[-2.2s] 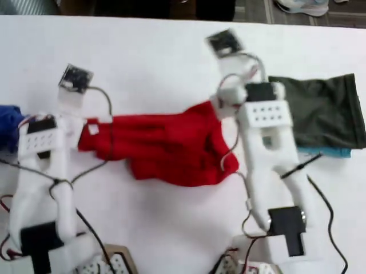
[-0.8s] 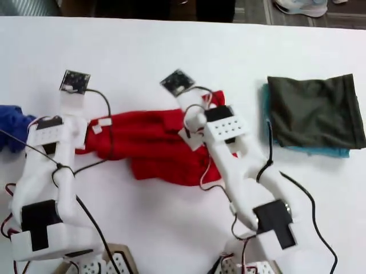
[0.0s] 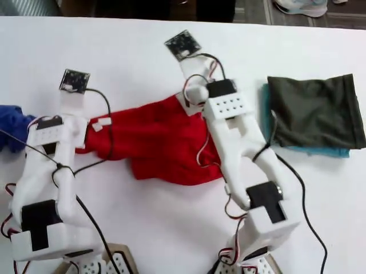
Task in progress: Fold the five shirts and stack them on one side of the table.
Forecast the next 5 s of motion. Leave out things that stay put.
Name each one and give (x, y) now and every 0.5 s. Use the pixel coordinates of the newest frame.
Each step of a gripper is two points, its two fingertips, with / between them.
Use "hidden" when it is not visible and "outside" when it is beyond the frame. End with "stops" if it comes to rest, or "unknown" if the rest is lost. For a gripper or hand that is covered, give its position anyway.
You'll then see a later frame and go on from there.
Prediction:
right gripper: (189, 101)/(193, 99) (185, 101)/(201, 94) (192, 99)/(206, 91) (191, 101)/(204, 94) (190, 98)/(203, 91) (190, 98)/(199, 93) (193, 95)/(198, 92) (194, 95)/(200, 92) (194, 96)/(201, 93) (193, 94)/(197, 91) (194, 84)/(199, 81)

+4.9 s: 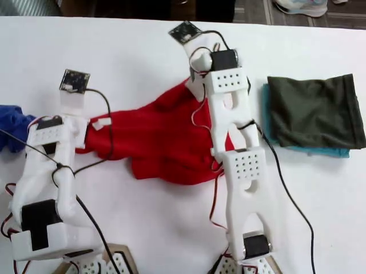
red shirt: (170, 135) (170, 138) (170, 138) (170, 138) (167, 124) (179, 100) (193, 99) (194, 115) (198, 122) (201, 132) (202, 149)
left gripper: (86, 123)/(88, 124) (86, 123)/(88, 124) (86, 123)/(88, 124) (86, 123)/(88, 124) (77, 107)/(80, 108) (71, 66)/(75, 67) (47, 59)/(52, 63) (19, 69)/(24, 76) (10, 77)/(16, 85) (5, 93)/(11, 101) (1, 111)/(7, 118)
right gripper: (194, 82)/(198, 79) (194, 93)/(202, 88) (194, 93)/(200, 89) (194, 93)/(199, 90) (219, 60)/(223, 58) (277, 20)/(283, 19) (337, 23)/(344, 20) (361, 34)/(365, 28) (365, 44)/(365, 36) (365, 63)/(365, 54) (365, 93)/(365, 84)

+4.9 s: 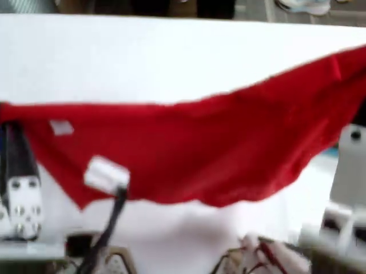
red shirt: (203, 140) (197, 184) (213, 115) (183, 125) (165, 131) stops
left gripper: (1, 106)/(7, 114) (0, 130)/(7, 138) (54, 76)/(58, 81) (64, 61)/(68, 65) (73, 57)/(76, 60) (80, 71)/(83, 73) (82, 87)/(85, 88) (82, 87)/(85, 88) (82, 87)/(85, 88) (82, 86)/(85, 88) (85, 85)/(88, 87)
right gripper: (365, 77)/(365, 68) (365, 157)/(365, 149) (355, 10)/(362, 7) (306, 13)/(329, 10) (254, 35)/(283, 32) (197, 87)/(219, 83) (168, 95)/(187, 89) (161, 98)/(179, 94) (157, 96)/(168, 95) (165, 91)/(170, 90) (180, 85)/(190, 83)

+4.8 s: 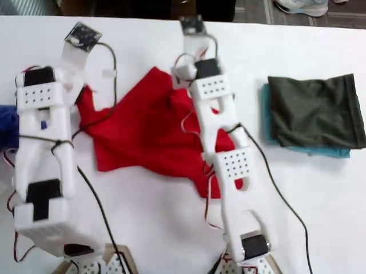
red shirt: (165, 134) (165, 134) (165, 135) (166, 135) (168, 134) (175, 136) (180, 140) (180, 142) stops
left gripper: (83, 86)/(86, 87) (88, 83)/(91, 86) (86, 93)/(89, 95) (85, 96)/(88, 98) (89, 97)/(91, 99) (95, 104)/(98, 107) (97, 116)/(100, 118) (100, 121)/(102, 123) (102, 125)/(104, 127) stops
right gripper: (180, 86)/(185, 85) (181, 83)/(198, 79) (163, 92)/(176, 89) (165, 89)/(173, 87) (179, 76)/(183, 75) (198, 65)/(204, 64) (208, 83)/(216, 81) (212, 108)/(224, 105) (216, 133)/(231, 130) (218, 146)/(235, 143) (217, 141)/(234, 137)

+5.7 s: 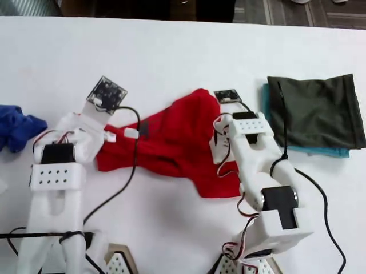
right gripper: (217, 133)/(232, 129) (215, 133)/(227, 130) (214, 133)/(222, 130) (216, 132)/(220, 130) (216, 131)/(221, 128) (216, 131)/(221, 128) (216, 128)/(224, 125) (216, 126)/(226, 121) (217, 130)/(227, 125) (218, 135)/(228, 131) (218, 136)/(226, 132)

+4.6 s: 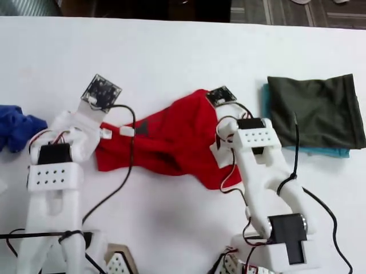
red shirt: (179, 141) (179, 141) (179, 141) (179, 141) (178, 137) (177, 135) (177, 135) (176, 135) (173, 131) (170, 127) (167, 123)
left gripper: (100, 124)/(102, 127) (100, 124)/(102, 126) (100, 123)/(102, 125) (100, 123)/(102, 125) (100, 123)/(102, 125) (100, 123)/(102, 125) (100, 123)/(102, 125) (99, 120)/(101, 122) (97, 104)/(100, 106) (95, 88)/(98, 91) (93, 75)/(97, 78)
right gripper: (218, 136)/(228, 132) (218, 136)/(226, 132) (218, 135)/(224, 132) (218, 135)/(222, 132) (219, 120)/(224, 118) (219, 115)/(223, 113) (218, 116)/(222, 115) (219, 111)/(223, 109) (223, 87)/(227, 86) (227, 64)/(232, 62) (230, 46)/(235, 43)

